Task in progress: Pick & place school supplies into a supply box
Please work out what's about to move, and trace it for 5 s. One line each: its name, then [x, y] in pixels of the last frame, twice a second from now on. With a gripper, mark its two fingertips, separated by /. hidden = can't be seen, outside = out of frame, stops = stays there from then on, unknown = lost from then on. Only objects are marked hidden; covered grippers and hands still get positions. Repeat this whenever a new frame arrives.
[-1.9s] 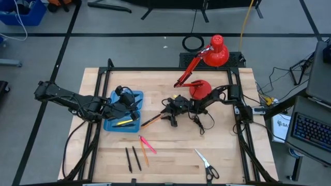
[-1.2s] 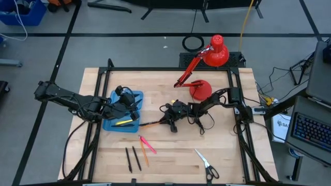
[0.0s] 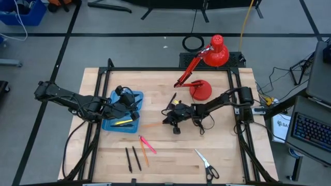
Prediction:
orange pencil: [153, 125] [145, 121] [137, 118] [128, 119] [124, 121] [121, 121] [122, 120] [123, 120] stops
robot's left gripper: [139, 94]/[142, 98] [140, 93]/[142, 97] [140, 94]/[143, 99] [140, 94]/[143, 99] [141, 96]/[144, 101] [145, 103]/[146, 108] [141, 102]/[142, 107] [140, 101]/[141, 106] [140, 101]/[141, 106] [138, 102]/[139, 107] [136, 102]/[137, 107]
robot's right gripper: [162, 123]/[162, 123] [155, 120]/[155, 120] [146, 118]/[146, 117] [137, 119]/[137, 118] [133, 120]/[133, 120] [133, 118]/[133, 118] [132, 118]/[132, 118] [131, 117]/[131, 117] [131, 118]/[131, 116] [134, 120]/[134, 117] [135, 126]/[135, 123]

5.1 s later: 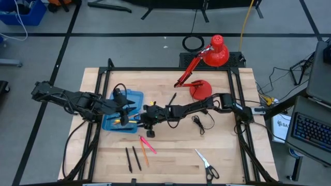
robot's left gripper: [135, 102]/[136, 107] [135, 105]/[137, 109] [140, 107]/[142, 111] [140, 108]/[141, 112] [137, 109]/[139, 113] [141, 106]/[142, 110] [152, 103]/[153, 107] [160, 101]/[163, 104] [165, 100]/[167, 103] [165, 98]/[168, 101] [164, 97]/[170, 102]
robot's right gripper: [136, 126]/[136, 124] [147, 120]/[148, 118] [150, 118]/[151, 116] [150, 118]/[151, 116] [150, 118]/[151, 116] [151, 115]/[151, 114] [152, 119]/[152, 117] [173, 130]/[174, 128] [180, 130]/[181, 128] stops

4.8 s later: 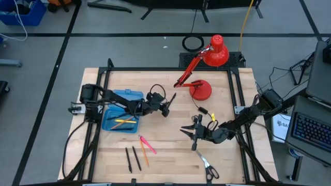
black pen: [171, 102] [171, 102] [171, 102] [171, 102] [171, 102] [172, 102] [173, 104] [173, 108] [174, 116] [170, 119] [159, 123]
robot's left gripper: [165, 98]/[169, 102] [165, 99]/[171, 105] [166, 101]/[171, 107] [166, 103]/[172, 108] [167, 104]/[170, 107] [169, 106]/[169, 106] [170, 106]/[171, 107] [170, 111]/[171, 112] [172, 117]/[172, 118] [168, 120]/[168, 121] [156, 123]/[156, 124]

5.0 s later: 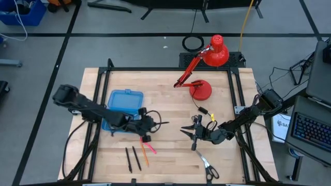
black pen: [159, 123] [140, 122] [127, 123] [123, 124] stops
robot's left gripper: [156, 123]/[156, 124] [136, 120]/[136, 121] [123, 123]/[123, 124] [119, 124]/[119, 125] [118, 120]/[119, 124] [121, 114]/[122, 118] [130, 108]/[132, 112] [134, 116]/[135, 120] [133, 114]/[134, 118] [133, 110]/[134, 114] [134, 113]/[135, 117]
robot's right gripper: [180, 130]/[181, 128] [180, 130]/[181, 128] [180, 129]/[181, 128] [180, 130]/[181, 128] [180, 130]/[181, 128] [178, 130]/[178, 128] [172, 129]/[172, 128] [154, 134]/[155, 132] [149, 141]/[149, 139] [151, 151]/[152, 144] [151, 152]/[153, 145]

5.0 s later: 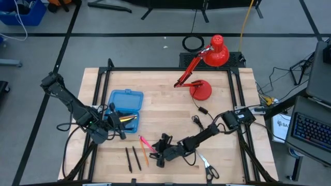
pink pen: [148, 145] [148, 144] [149, 143] [149, 142] [149, 142] [149, 142] [145, 140] [139, 132] [133, 123] [130, 119] [132, 117]
robot's right gripper: [151, 152]/[153, 145] [154, 146]/[155, 142] [156, 142]/[157, 140] [156, 143]/[157, 141] [156, 143]/[156, 142] [154, 144]/[154, 144] [151, 142]/[151, 141] [144, 133]/[144, 133] [137, 124]/[137, 123] [136, 120]/[136, 119] [136, 119]/[137, 118]

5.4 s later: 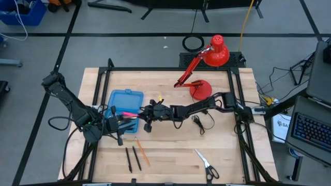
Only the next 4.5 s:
robot's left gripper: [135, 119]/[136, 124] [135, 121]/[136, 125] [136, 123]/[136, 128] [136, 123]/[136, 127] [135, 123]/[136, 127] [135, 125]/[135, 129] stops
robot's right gripper: [137, 115]/[137, 114] [131, 119]/[131, 119] [126, 121]/[126, 120] [126, 121]/[127, 119] [127, 128]/[127, 127] [130, 129]/[130, 129] [131, 131]/[131, 130] [134, 145]/[137, 139] [140, 152]/[142, 147] [146, 151]/[148, 145]

